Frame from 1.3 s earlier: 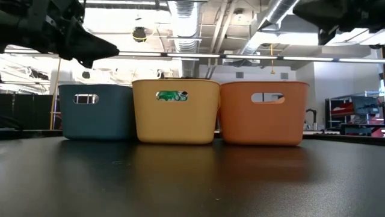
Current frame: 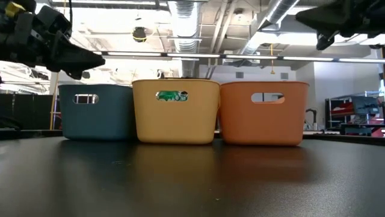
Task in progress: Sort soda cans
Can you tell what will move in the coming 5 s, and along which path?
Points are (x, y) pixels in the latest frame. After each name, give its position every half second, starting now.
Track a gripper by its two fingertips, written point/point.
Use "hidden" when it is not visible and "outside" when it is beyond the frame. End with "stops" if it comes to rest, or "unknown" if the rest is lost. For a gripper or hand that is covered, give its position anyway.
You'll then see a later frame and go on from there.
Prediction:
left gripper: (104, 63)/(103, 59) (103, 66)/(103, 62) (103, 62)/(102, 59) (102, 56)/(101, 52) (99, 52)/(99, 48) (97, 49)/(97, 45) (94, 46)/(94, 42) stops
right gripper: (296, 17)/(297, 14) (302, 18)/(303, 15) (308, 16)/(310, 12) (309, 29)/(310, 26) (309, 38)/(310, 34) (310, 41)/(311, 37) (310, 45)/(311, 40) stops

